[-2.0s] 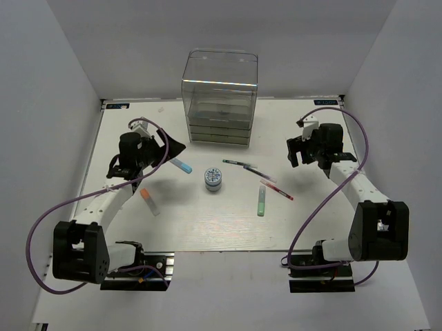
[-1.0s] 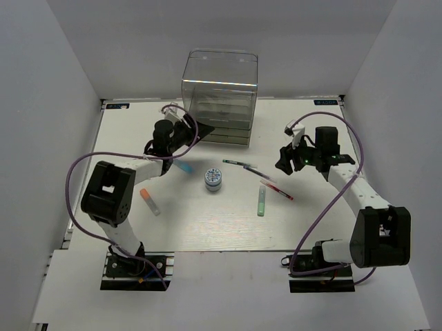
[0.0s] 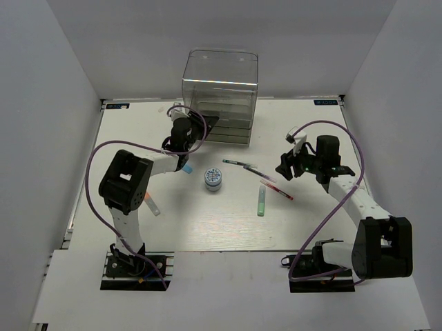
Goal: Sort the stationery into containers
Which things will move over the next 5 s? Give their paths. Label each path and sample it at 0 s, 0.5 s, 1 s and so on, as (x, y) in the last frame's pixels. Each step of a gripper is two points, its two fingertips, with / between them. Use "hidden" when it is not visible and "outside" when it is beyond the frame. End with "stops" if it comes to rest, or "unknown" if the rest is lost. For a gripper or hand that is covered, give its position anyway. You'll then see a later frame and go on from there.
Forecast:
clear plastic drawer organizer: (220, 97) (221, 96) (222, 95) (222, 94) (223, 90) (224, 87) stops
small blue jar with patterned lid: (213, 179) (213, 179) (213, 179) (213, 179) (213, 179) (213, 179) (213, 179) (212, 180) (221, 152) (229, 125) (230, 115)
robot's left gripper: (215, 120)/(217, 117) (217, 117)/(217, 117) (216, 116)/(217, 116) (217, 115)/(217, 115) (217, 109)/(217, 109) (217, 100)/(217, 100) (216, 100)/(216, 100) (216, 99)/(216, 99) (216, 98)/(216, 98) stops
robot's right gripper: (276, 168)/(286, 159) (275, 172)/(284, 162) (263, 181)/(270, 164) (238, 186)/(241, 165) (226, 178)/(230, 158) (218, 182)/(219, 162) (212, 184)/(212, 164) (212, 187)/(211, 171) (216, 165)/(220, 148) (225, 130)/(235, 115) (225, 117)/(237, 104)

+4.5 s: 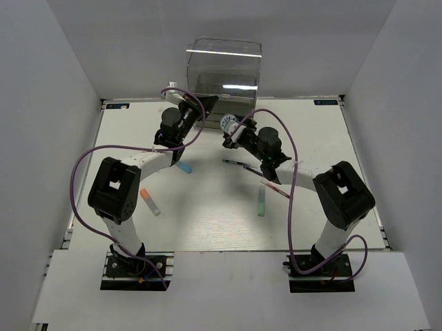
small blue jar with patterned lid: (229, 125) (230, 115) (232, 106) (233, 100) (233, 97) (233, 93) (233, 87) (234, 84) (234, 87) stops
robot's left gripper: (216, 96)/(216, 96) (216, 95)/(216, 95) (216, 95)/(216, 95) (216, 92)/(216, 92) (216, 90)/(216, 90) (216, 90)/(216, 90) (206, 114)/(210, 111) (198, 127)/(203, 123) (198, 131)/(202, 128) (205, 128)/(209, 125) (217, 123)/(221, 118)
robot's right gripper: (225, 130)/(235, 115) (226, 117)/(237, 104) (228, 107)/(241, 94) (230, 103)/(242, 91) (230, 101)/(243, 90) (232, 99)/(245, 89) (227, 102)/(241, 89) (227, 112)/(241, 98) (228, 140)/(236, 122) (236, 145)/(239, 137) (249, 152)/(252, 147)

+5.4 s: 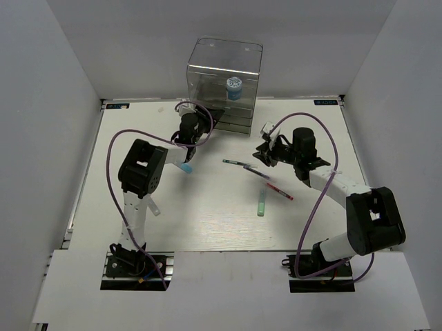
robot's left gripper: (219, 117)/(223, 111) (220, 118)/(223, 113) (222, 112)/(222, 112) (217, 136)/(217, 136) (216, 124)/(219, 120) (219, 115)/(224, 109) (217, 118)/(224, 109) (219, 117)/(222, 112) (221, 114)/(221, 113) (217, 122)/(217, 122) (212, 131)/(218, 122)
robot's right gripper: (253, 154)/(256, 148) (254, 153)/(257, 148) (254, 153)/(258, 147) (251, 161)/(257, 149) (245, 165)/(249, 153) (245, 166)/(249, 154) (245, 166)/(249, 154) (245, 166)/(249, 154) (245, 166)/(249, 154) (245, 168)/(249, 153) (239, 169)/(241, 154)

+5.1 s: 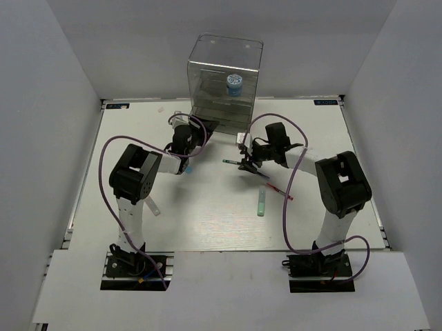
green pen: (240, 163) (240, 163) (239, 164) (233, 148) (223, 122) (222, 120) (225, 123) stops
dark blue pen: (260, 174) (260, 174) (260, 174) (260, 174) (260, 174) (260, 174) (260, 174) (260, 174) (260, 174) (257, 177) (245, 171)
robot's left gripper: (212, 131)/(218, 122) (194, 135)/(205, 124) (174, 154)/(188, 141) (173, 165)/(188, 156) (179, 168)/(192, 162) (187, 169)/(200, 165) (213, 157)/(223, 161) (241, 161)/(246, 172) (253, 166)/(255, 178) (255, 172)/(256, 176) (237, 181)/(237, 182)
robot's right gripper: (238, 168)/(240, 154) (233, 165)/(233, 155) (230, 164)/(230, 161) (224, 155)/(224, 155) (210, 111)/(210, 111) (211, 118)/(212, 113) (221, 121)/(222, 116) (262, 147)/(264, 145) (273, 153)/(275, 151) (276, 157)/(278, 155) (274, 161)/(278, 157)

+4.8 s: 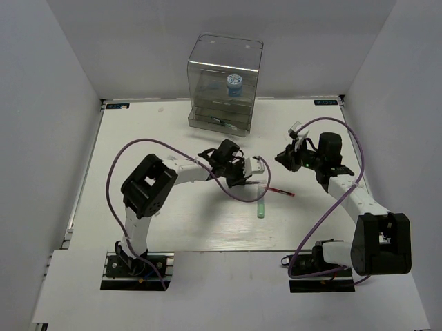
dark blue pen: (251, 183) (233, 147) (225, 122) stops
red pen: (277, 190) (277, 190) (277, 190) (277, 190) (277, 190) (277, 189) (276, 186) (271, 158) (244, 129) (221, 116) (212, 111)
robot's left gripper: (244, 183)/(244, 183) (229, 153)/(229, 153) (224, 110)/(224, 110) (220, 115)/(220, 116) (214, 107)/(219, 119) (194, 107)/(213, 118) (179, 149)/(199, 145) (178, 152)/(197, 144) (176, 165)/(194, 154) (175, 169)/(192, 158) (174, 170)/(192, 159)
robot's right gripper: (275, 157)/(277, 155) (272, 174)/(276, 165) (272, 179)/(276, 170) (272, 179)/(276, 170) (272, 186)/(275, 175) (276, 191)/(277, 180) (278, 188)/(279, 182) (275, 170)/(275, 170) (241, 128)/(241, 128) (222, 115)/(223, 112) (219, 119)/(219, 119)

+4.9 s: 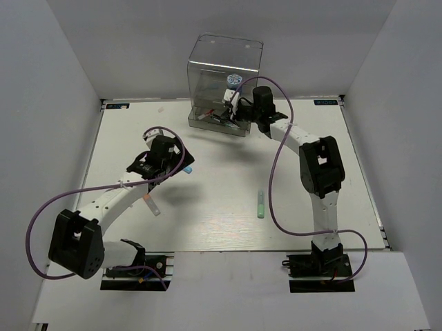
red pen: (212, 112) (211, 108) hidden hidden (217, 94) stops
robot's left gripper: (174, 169)/(191, 158) (175, 169)/(192, 158) (177, 167)/(194, 155) (190, 157)/(204, 145) (209, 136)/(212, 133) (218, 122)/(221, 116) (220, 124)/(223, 119) (222, 118)/(222, 118) (219, 131)/(219, 131) (213, 135)/(220, 126) (200, 140)/(212, 131)
robot's right gripper: (221, 116)/(221, 116) (217, 128)/(217, 128) (223, 128)/(223, 128) (229, 116)/(229, 116) (233, 140)/(236, 135) (247, 150)/(248, 147) (252, 147)/(253, 144) (253, 147)/(254, 144) (252, 152)/(254, 147) (251, 166)/(256, 152) (267, 197)/(260, 185)

